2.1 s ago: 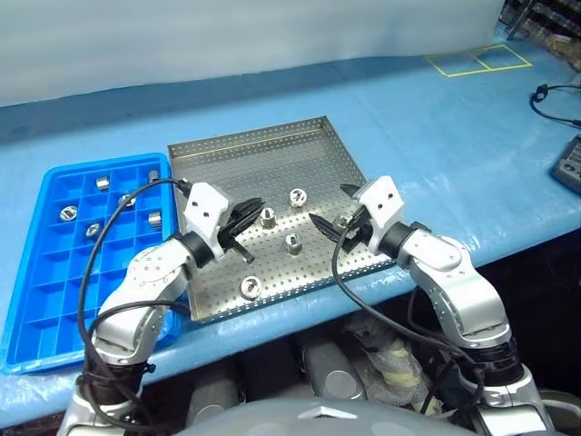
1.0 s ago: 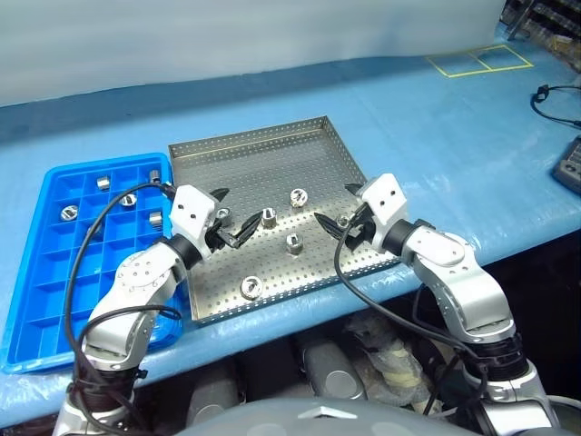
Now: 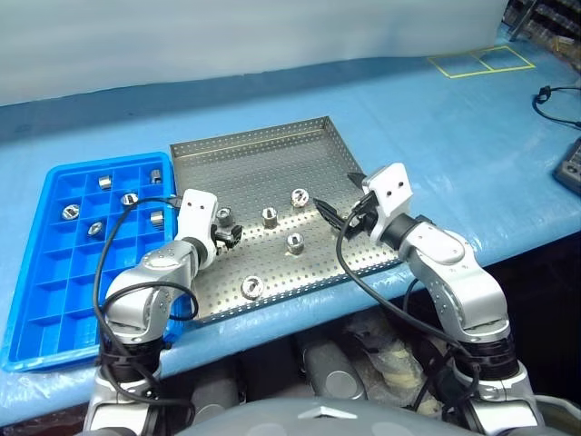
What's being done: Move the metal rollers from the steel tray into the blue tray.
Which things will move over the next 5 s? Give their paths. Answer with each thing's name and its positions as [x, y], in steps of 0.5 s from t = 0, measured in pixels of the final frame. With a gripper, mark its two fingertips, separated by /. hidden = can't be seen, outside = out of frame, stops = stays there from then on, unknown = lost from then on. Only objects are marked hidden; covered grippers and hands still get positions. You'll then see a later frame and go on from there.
metal roller: [223, 217] [223, 217] [223, 217] [221, 209] [157, 216] [94, 224] [81, 226] [94, 214] hidden hidden [102, 229]
metal roller: [251, 288] [251, 288] [251, 288] [251, 288] [269, 286] [287, 285] [291, 284] [288, 285] [287, 285] [284, 285] [276, 285]
metal roller: [269, 217] [269, 217] [269, 217] [269, 217] hidden hidden hidden hidden hidden hidden [304, 219]
left gripper: [209, 211]/[241, 227] [210, 213]/[236, 222] [215, 215]/[234, 219] [212, 208]/[233, 211] [147, 215]/[171, 216] [82, 222]/[109, 222] [70, 224]/[96, 224] [87, 213]/[111, 211] [100, 213]/[128, 212] [149, 189]/[195, 195] [203, 176]/[253, 190]
right gripper: [313, 199]/[347, 174] [314, 197]/[348, 171] [316, 195]/[350, 170] [315, 193]/[350, 170] [284, 203]/[313, 174] [253, 212]/[276, 177] [246, 214]/[268, 179] [250, 213]/[274, 178] [253, 213]/[277, 178] [267, 205]/[294, 172] [287, 200]/[317, 168]

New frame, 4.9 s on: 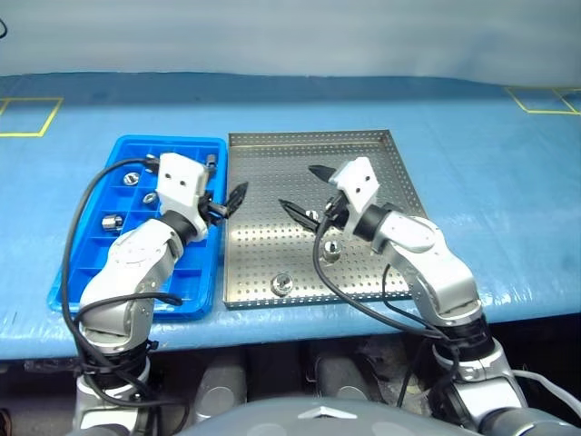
metal roller: [112, 223] [66, 255] [44, 274] [44, 274] [44, 274] [42, 277] [44, 275] [44, 275] [64, 258] [111, 225] [96, 235]
metal roller: [281, 284] [257, 287] [244, 290] [244, 290] [241, 291] [234, 287] [231, 278] [230, 260] [250, 237] [280, 234] [271, 235]
metal roller: [311, 220] [276, 217] [260, 219] [260, 219] [260, 219] [260, 219] [260, 219] [260, 219] [274, 218] hidden [289, 218]
metal roller: hidden [348, 231] [330, 226] [330, 226] [330, 226] [330, 226] [330, 226] [330, 226] hidden hidden hidden
left gripper: [189, 171]/[248, 182] [245, 201]/[267, 225] [240, 239]/[253, 271] [236, 260]/[247, 294] [239, 264]/[245, 302] [231, 274]/[245, 302] [227, 268]/[245, 289] [230, 246]/[245, 264] [175, 202]/[202, 212] [131, 221]/[185, 232] [203, 217]/[235, 230]
right gripper: [279, 200]/[308, 167] [311, 198]/[347, 170] [312, 195]/[349, 169] [311, 195]/[348, 169] [310, 194]/[347, 168] [310, 193]/[347, 167] [306, 193]/[343, 165] [305, 193]/[341, 164] [281, 205]/[312, 174] [256, 214]/[282, 180] [280, 206]/[310, 175]

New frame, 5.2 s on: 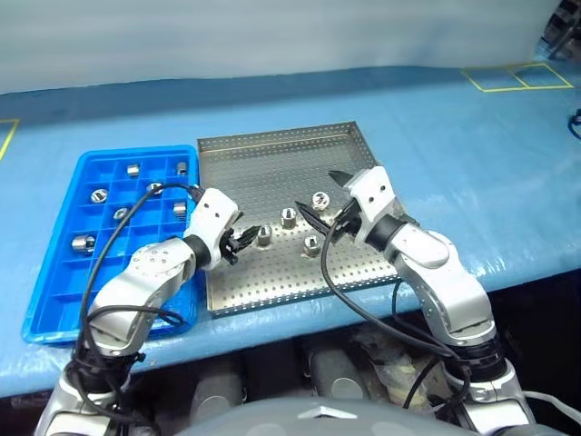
metal roller: [83, 243] [53, 268] [46, 274] [46, 275] [47, 274] [47, 274] [49, 273] [78, 252] [107, 230] [119, 222] [119, 222]
metal roller: [263, 235] [242, 238] [237, 239] [236, 239] [235, 238] [229, 231] [216, 220] [167, 240] [117, 259] [91, 271] [93, 280]
metal roller: [289, 218] [266, 218] [261, 218] [261, 218] [261, 218] [261, 218] [262, 218] hidden hidden hidden hidden
left gripper: [243, 213]/[261, 226] [230, 219]/[259, 228] [226, 227]/[255, 243] [226, 233]/[251, 251] [226, 232]/[246, 245] [219, 227]/[239, 237] [203, 218]/[229, 225] [153, 238]/[181, 244] [102, 259]/[133, 262] [74, 269]/[110, 271] [71, 273]/[112, 272]
right gripper: [295, 202]/[328, 172] [298, 200]/[333, 173] [297, 199]/[333, 172] [296, 199]/[331, 172] [296, 199]/[330, 172] [294, 202]/[327, 173] [288, 205]/[321, 174] [272, 211]/[302, 179] [257, 217]/[283, 183] [251, 220]/[275, 185] [251, 220]/[275, 185]

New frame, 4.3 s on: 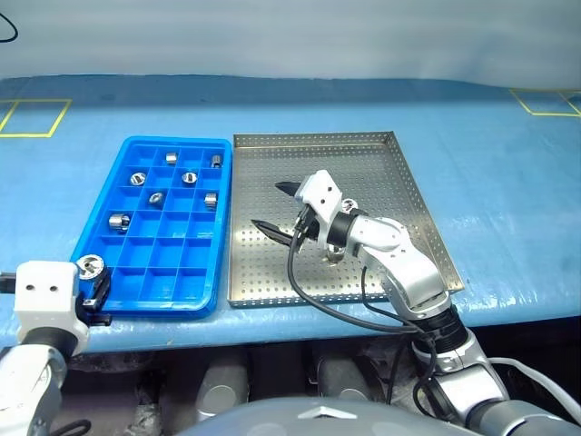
metal roller: [119, 222] [119, 222] [119, 222] [110, 227] [71, 258] [15, 309] [21, 302] [27, 296] [28, 295] stops
metal roller: [90, 268] [92, 277] [94, 285] [89, 293] [57, 330] [15, 390] [19, 382] [24, 375] [24, 374] stops
metal roller: hidden hidden hidden hidden [296, 219] hidden [241, 221] [246, 220] [247, 219] [248, 219] [237, 213]
metal roller: hidden hidden hidden hidden [350, 234] [309, 219] [313, 220] [317, 222] stops
left gripper: [74, 267]/[109, 270] [72, 271]/[111, 272] [70, 275]/[113, 274] [129, 232]/[181, 236] [240, 192]/[272, 212] [256, 193]/[289, 216] [233, 207]/[266, 215] [236, 208]/[269, 216] [238, 211]/[266, 219] [239, 213]/[263, 222] [228, 209]/[253, 217]
right gripper: [251, 220]/[275, 184] [251, 220]/[275, 185] [251, 221]/[274, 186] [267, 211]/[296, 177] [300, 197]/[336, 169] [322, 196]/[362, 173] [316, 193]/[355, 169] [311, 194]/[350, 171] stops

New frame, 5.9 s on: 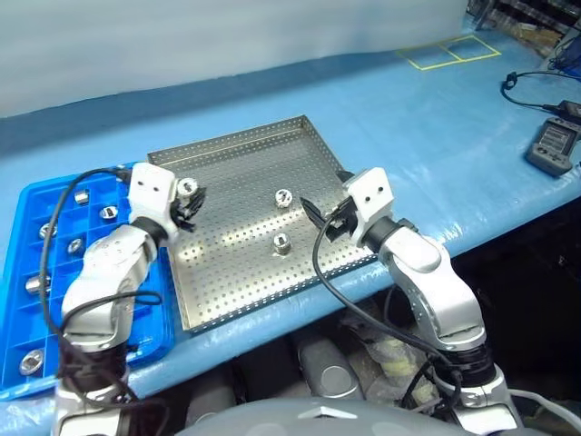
metal roller: [37, 284] [86, 247] [119, 223] hidden hidden [100, 235] [82, 248] [74, 254] [73, 255] [74, 255] [86, 246]
metal roller: [32, 362] hidden hidden hidden hidden [82, 302] [66, 318] [60, 326] [60, 327] [60, 326] [69, 316]
metal roller: [187, 189] [133, 232] [113, 260] hidden hidden [124, 269] [108, 281] [101, 287] [101, 288] [101, 288] hidden
metal roller: hidden hidden hidden hidden hidden [371, 240] [358, 234] [352, 230] [352, 228] [334, 218] [249, 197]
left gripper: [173, 184]/[205, 189] [119, 229]/[151, 231] [101, 254]/[136, 255] [108, 237]/[156, 240] [116, 220]/[177, 225] [211, 197]/[250, 215] [246, 198]/[278, 218] [250, 201]/[282, 220] [249, 202]/[281, 221] [220, 199]/[258, 214] [85, 191]/[149, 189]
right gripper: [300, 197]/[337, 173] [274, 208]/[303, 178] [258, 213]/[285, 182] [266, 208]/[294, 178] [273, 202]/[303, 174] [335, 206]/[357, 194] [351, 219]/[373, 209] [348, 226]/[369, 215] [347, 231]/[364, 218] [327, 226]/[344, 211] [238, 207]/[259, 191]

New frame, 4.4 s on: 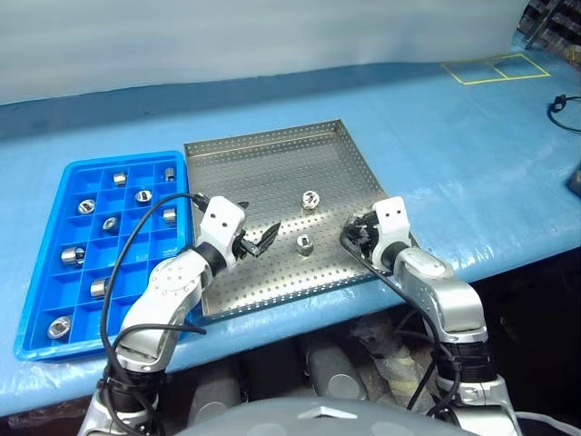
metal roller: [73, 256] [81, 250] [107, 231] [114, 224] [114, 224] [114, 224] [116, 224] [127, 217] [140, 210] [147, 206] [149, 205]
metal roller: [59, 328] [64, 321] [87, 297] [93, 291] hidden hidden [95, 286] [104, 278] [115, 268] [121, 264] hidden
metal roller: [101, 288] hidden [130, 264] [136, 259] [136, 259] [136, 259] [137, 258] [146, 251] [157, 245] [163, 241] [164, 240]
metal roller: [353, 224] [260, 192] [205, 219] [197, 223] [198, 217] [199, 211] [198, 212] [181, 212] [183, 213] [196, 216] [201, 217]
left gripper: [249, 203]/[281, 222] [104, 183]/[167, 183] [9, 223]/[75, 214] [80, 239]/[130, 246] [91, 243]/[139, 250] [102, 246]/[149, 254] [105, 253]/[151, 261] [100, 274]/[148, 276] [99, 295]/[148, 293] [101, 303]/[150, 300] [129, 259]/[175, 265]
right gripper: [347, 232]/[362, 217] [248, 202]/[270, 185] [196, 231]/[216, 213] [191, 235]/[208, 215] [192, 229]/[208, 209] [192, 223]/[209, 203] [192, 224]/[208, 205] [175, 225]/[192, 203] [178, 225]/[195, 204] [188, 227]/[204, 203] [185, 185]/[204, 150]

